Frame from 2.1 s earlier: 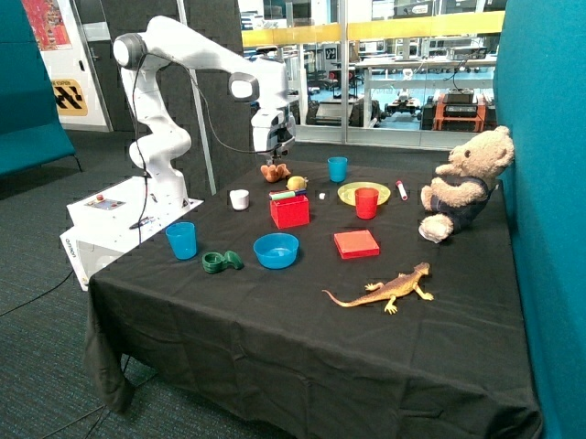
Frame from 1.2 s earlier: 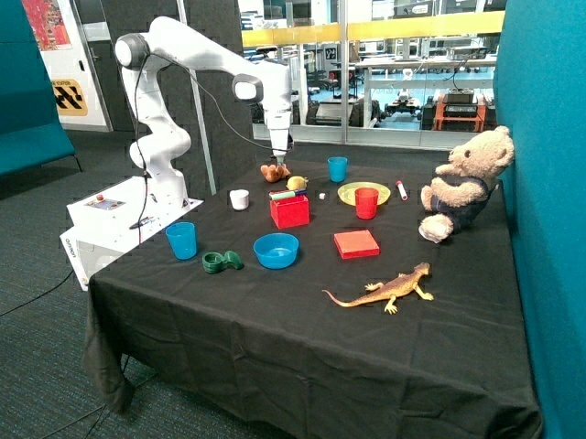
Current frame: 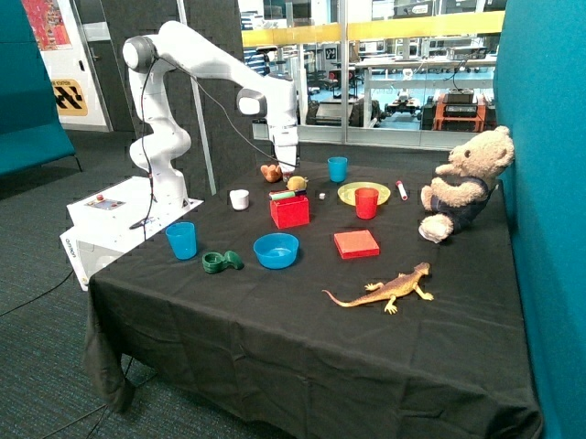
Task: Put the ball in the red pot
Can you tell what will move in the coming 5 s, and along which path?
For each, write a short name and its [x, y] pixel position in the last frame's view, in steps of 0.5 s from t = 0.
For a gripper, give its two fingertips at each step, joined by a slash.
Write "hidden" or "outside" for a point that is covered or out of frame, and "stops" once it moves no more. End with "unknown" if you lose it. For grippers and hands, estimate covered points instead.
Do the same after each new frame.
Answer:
green highlighter with dark cap: [288, 194] [288, 194] [288, 194] [288, 194] [288, 194] [288, 194] [288, 194] [287, 191] [286, 187] [292, 174] [292, 171]
gripper: [286, 180]/[284, 174] [287, 187]/[285, 180] [286, 191]/[284, 184] [288, 193]/[286, 187] [292, 195]/[290, 188] [293, 197]/[291, 191] [292, 196]/[291, 192] [291, 195]/[291, 192] [290, 188]/[289, 185] [296, 175]/[295, 172] [298, 172]/[297, 170]

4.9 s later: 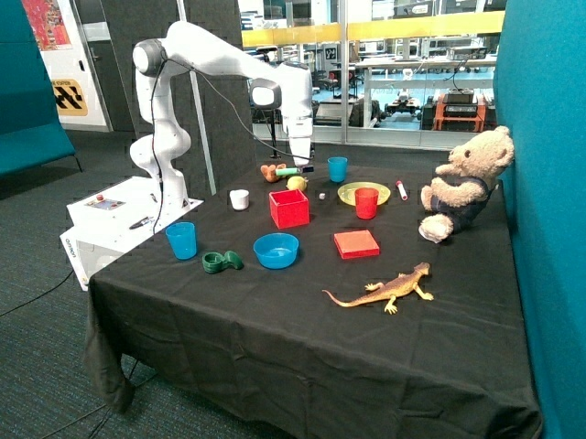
green highlighter with dark cap: [295, 170] [283, 175] [257, 174] [246, 183] [236, 193] [233, 202] [232, 211] [232, 219] [236, 225] stops
gripper: [299, 171]/[298, 169] [287, 176]/[287, 174] [261, 175]/[262, 172] [243, 181]/[244, 178] [237, 194]/[239, 191] [232, 206]/[234, 203] [230, 215]/[233, 212] [234, 221]/[237, 217] [238, 226]/[240, 223] stops

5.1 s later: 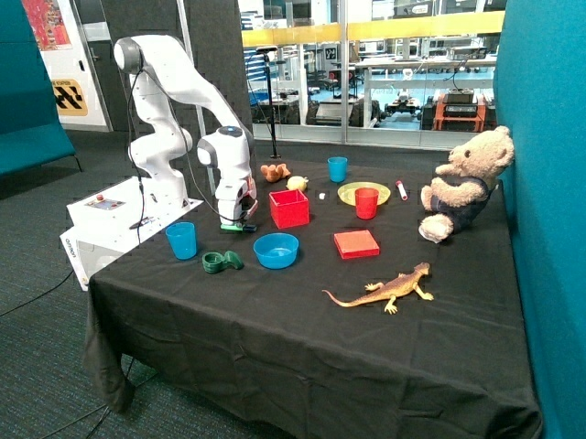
gripper: [241, 226]/[244, 222] [240, 222]/[244, 217] [239, 217]/[244, 208] [251, 200]/[253, 190] [266, 186]/[264, 177] [274, 178]/[269, 169] [279, 170]/[272, 163] [282, 166]/[274, 160] [283, 168]/[275, 161] [287, 172]/[283, 165] [287, 176]/[285, 168]

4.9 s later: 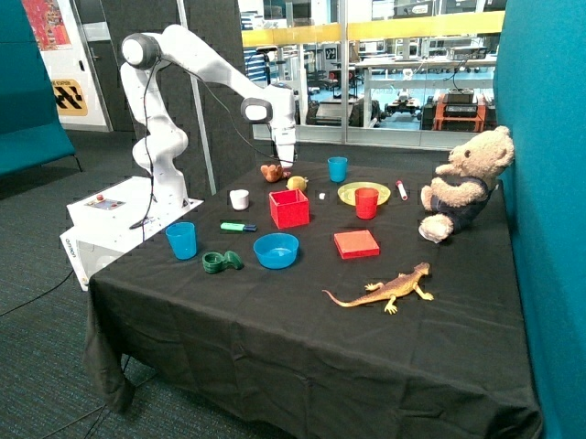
gripper: [287, 176]/[285, 168] [289, 175]/[287, 168] [293, 178]/[291, 170] [295, 181]/[293, 173] [297, 184]/[295, 176] [298, 184]/[296, 176] [298, 186]/[296, 178] stops

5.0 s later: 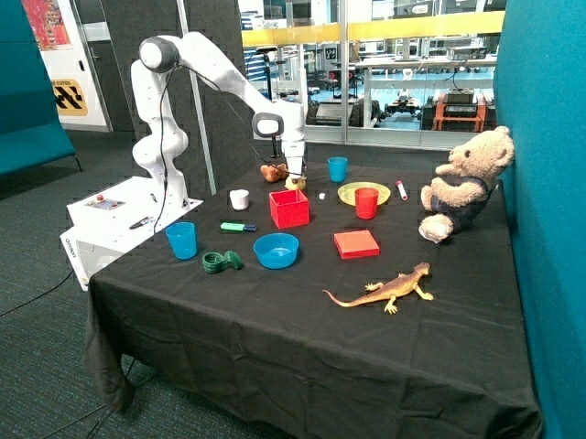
yellow ball: [295, 183] [294, 175] [293, 168] [292, 161] [288, 163] [283, 170] [280, 179] [282, 189] [285, 194] stops
gripper: [296, 183]/[295, 182] [295, 174]/[295, 172] [294, 161]/[293, 160] [292, 157]/[292, 156] [287, 161]/[287, 160] [281, 168]/[282, 167] [279, 178]/[280, 177] [280, 188]/[280, 187] [284, 193]/[285, 191] stops

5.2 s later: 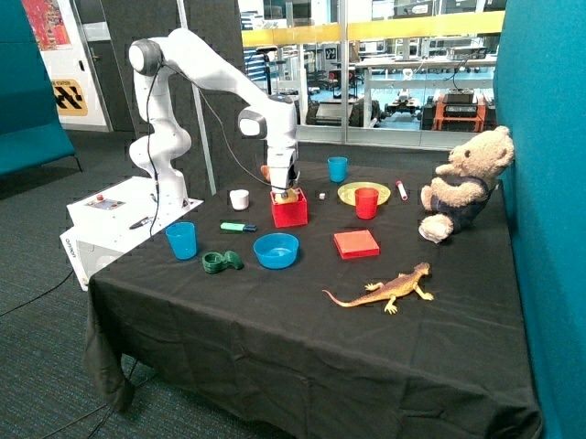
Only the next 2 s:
yellow ball: [287, 197] [288, 198] [289, 206] stops
gripper: [285, 198]/[286, 193] [286, 199]/[288, 193] [287, 200]/[290, 190] [277, 193]/[280, 182] [271, 187]/[274, 177]

